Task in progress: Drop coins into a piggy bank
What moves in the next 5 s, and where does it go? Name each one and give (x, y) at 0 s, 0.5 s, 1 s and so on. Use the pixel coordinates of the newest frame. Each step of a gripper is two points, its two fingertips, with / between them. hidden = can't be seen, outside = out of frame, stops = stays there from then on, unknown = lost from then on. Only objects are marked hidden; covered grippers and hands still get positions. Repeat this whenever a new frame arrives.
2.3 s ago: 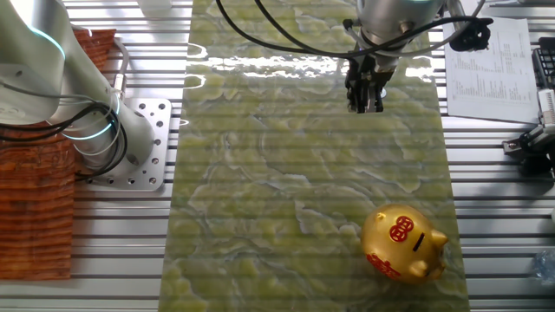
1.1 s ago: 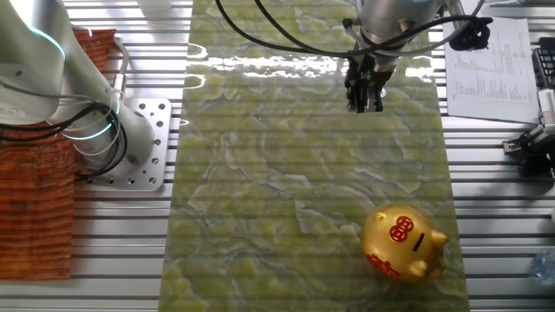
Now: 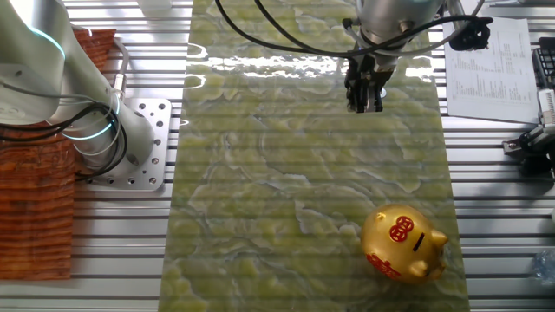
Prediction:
gripper: (352, 109)/(352, 109) (352, 109)/(352, 109) (353, 109)/(353, 109) (356, 115)/(356, 115) (368, 107)/(368, 107) (375, 104)/(375, 104) (382, 99)/(382, 99) (388, 98)/(388, 98) (383, 92)/(383, 92) stops

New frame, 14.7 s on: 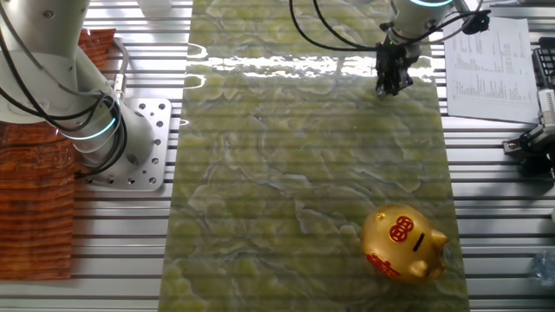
silver coin: (382, 91) (382, 92) (380, 106) (382, 131) (383, 149) (384, 168) (386, 184) (387, 187) (387, 186) (389, 189) (396, 202)
gripper: (382, 87)/(386, 95) (382, 90)/(386, 98) (380, 107)/(386, 114) (380, 130)/(388, 137) (375, 148)/(384, 155) (377, 166)/(388, 172) (382, 183)/(394, 187) (383, 185)/(396, 188) (382, 183)/(394, 188) (382, 185)/(393, 191) (386, 201)/(398, 207)

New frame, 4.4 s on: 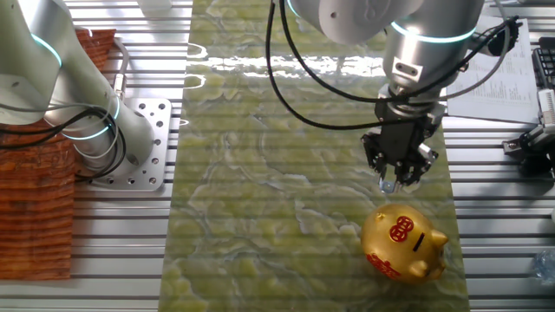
silver coin: (388, 186) (394, 199) (401, 212) (407, 223) (407, 223) (408, 223) (408, 223) (408, 224) (408, 224) (408, 224) (409, 228)
gripper: (384, 183)/(395, 189) (383, 196)/(395, 202) (396, 211)/(410, 215) (402, 220)/(415, 223) stops

